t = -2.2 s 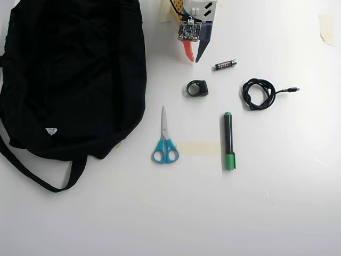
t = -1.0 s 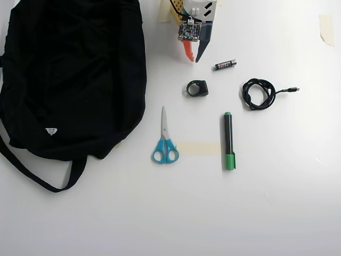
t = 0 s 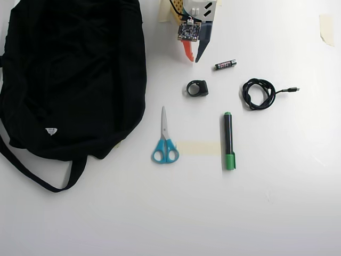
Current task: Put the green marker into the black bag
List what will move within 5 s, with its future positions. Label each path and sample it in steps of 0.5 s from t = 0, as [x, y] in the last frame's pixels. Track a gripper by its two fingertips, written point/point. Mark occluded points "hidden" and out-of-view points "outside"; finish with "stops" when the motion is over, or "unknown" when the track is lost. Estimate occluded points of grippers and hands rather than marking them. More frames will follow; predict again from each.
gripper: [196, 62]/[196, 62] [197, 66]/[197, 66] [202, 70]/[202, 70] [207, 109]/[207, 109] [219, 152]/[219, 152] [221, 158]/[221, 158] [214, 155]/[214, 155] [209, 133]/[209, 133] [207, 114]/[207, 114] [204, 108]/[204, 108] [203, 106]/[202, 106]

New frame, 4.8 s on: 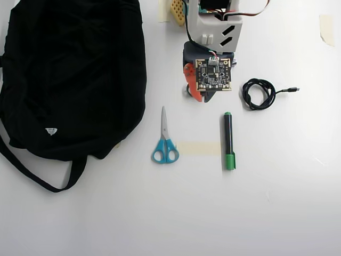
gripper: [204, 107]/[204, 108] [203, 105]/[203, 105] [203, 105]/[203, 105] [218, 106]/[218, 106] [236, 103]/[236, 103] [240, 108]/[240, 108] [235, 114]/[235, 114] [244, 125]/[244, 125] [251, 123]/[245, 131] [248, 123]/[237, 140] [247, 121]/[232, 143]

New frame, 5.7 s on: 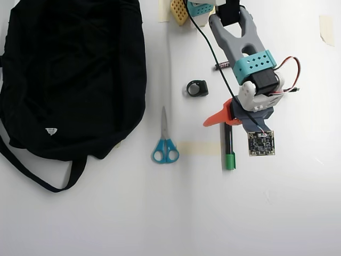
gripper: [248, 129]/[233, 151] [246, 129]/[234, 147] [245, 133]/[234, 149] [244, 133]/[233, 149] [242, 134]/[231, 150] [239, 135]/[230, 149] [237, 136]/[230, 145] [237, 135]/[233, 141] [236, 133]/[233, 138] stops

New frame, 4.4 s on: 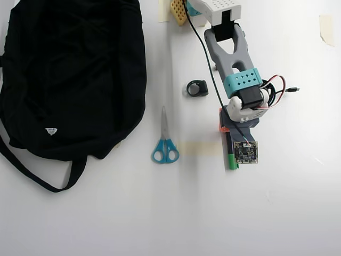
green marker: [231, 140] [231, 140] [230, 137] [230, 135] [231, 135] [233, 138] [232, 133] [231, 130] [225, 123] [219, 117] [205, 110]
gripper: [236, 133]/[233, 136] [235, 133]/[233, 136] [235, 130]/[233, 133] [237, 129]/[235, 132] [237, 129]/[235, 132] [239, 132]/[237, 135] [238, 129]/[236, 131] [237, 125]/[235, 128] [231, 121]/[228, 124] [222, 113]/[219, 116] [218, 111]/[215, 114]

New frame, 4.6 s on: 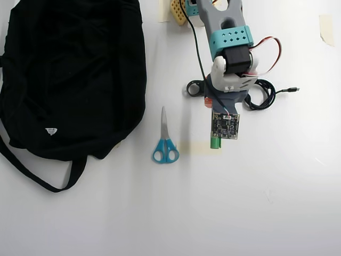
green marker: [217, 116] [202, 108] [186, 101] [170, 94] [148, 80] [124, 67] [89, 47] [69, 43] [70, 51] stops
gripper: [222, 112]/[219, 115] [217, 110]/[214, 112] [206, 104]/[203, 106] [178, 94]/[175, 96] [158, 85]/[154, 86] [133, 73]/[129, 72] [94, 51]/[90, 49] [68, 47]/[62, 43] [70, 50]/[58, 42] [88, 65]/[79, 62] [153, 73]/[152, 73]

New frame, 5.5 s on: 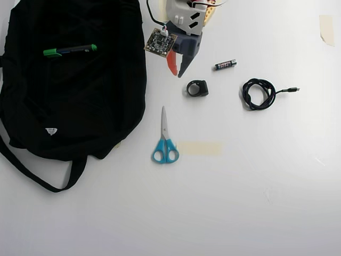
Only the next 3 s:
gripper: [179, 83]/[179, 83] [195, 84]/[195, 84] [197, 83]/[197, 83] [195, 75]/[195, 75] [195, 63]/[195, 63] stops

